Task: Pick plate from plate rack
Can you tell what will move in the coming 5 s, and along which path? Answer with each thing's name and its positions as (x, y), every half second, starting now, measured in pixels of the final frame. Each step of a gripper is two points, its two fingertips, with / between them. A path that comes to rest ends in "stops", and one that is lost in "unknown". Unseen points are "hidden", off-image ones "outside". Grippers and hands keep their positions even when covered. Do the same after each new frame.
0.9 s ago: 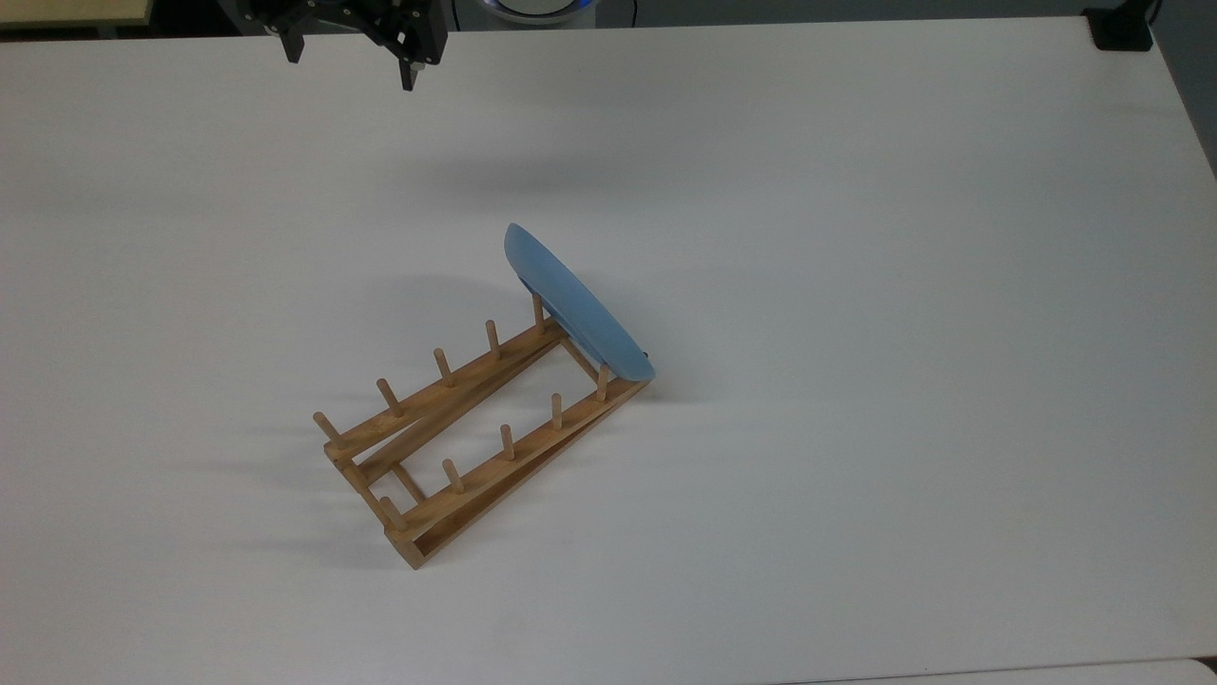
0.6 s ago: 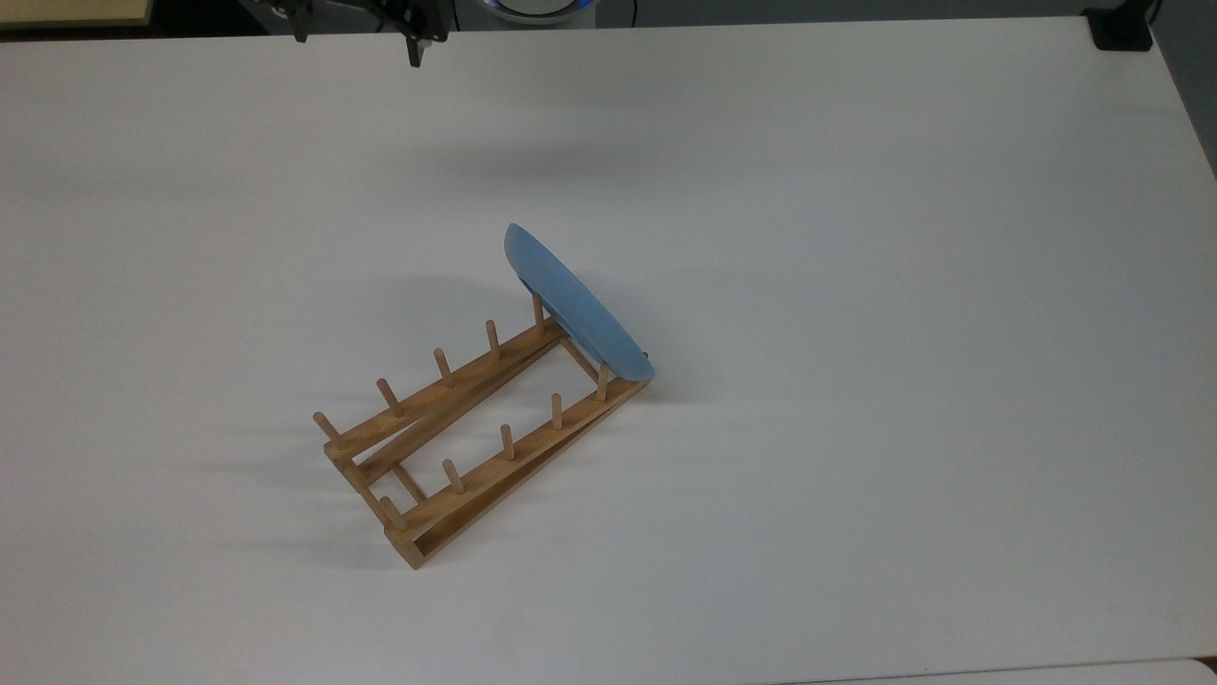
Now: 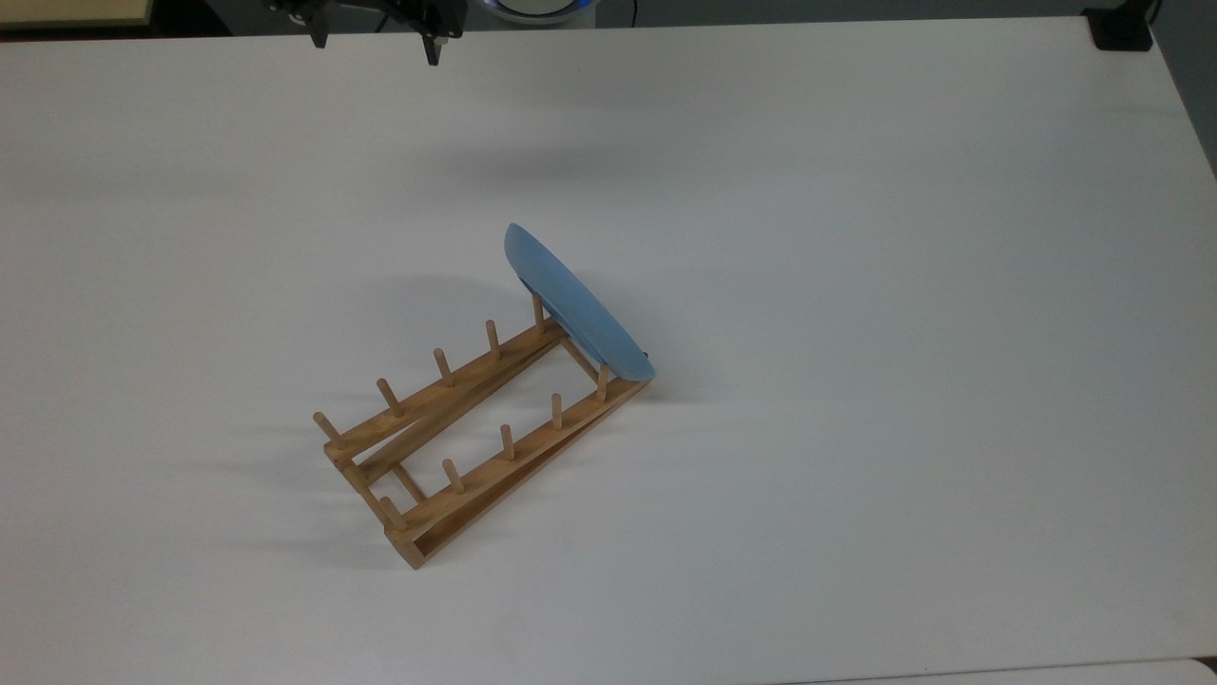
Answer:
blue plate: (576, 304) (576, 304) (576, 304) (576, 304) (576, 304) (583, 309) (601, 275) (599, 186) (509, 149) (428, 222) (420, 234)
gripper: (328, 44)/(431, 60) (351, 78)/(454, 89) (470, 150)/(579, 151) (548, 266)/(619, 264) (556, 302)/(594, 294) (557, 299)/(564, 298) (555, 270)/(562, 268) (528, 112)/(538, 111) (404, 142)/(412, 142) (349, 222)/(357, 221) (310, 231)/(353, 227)

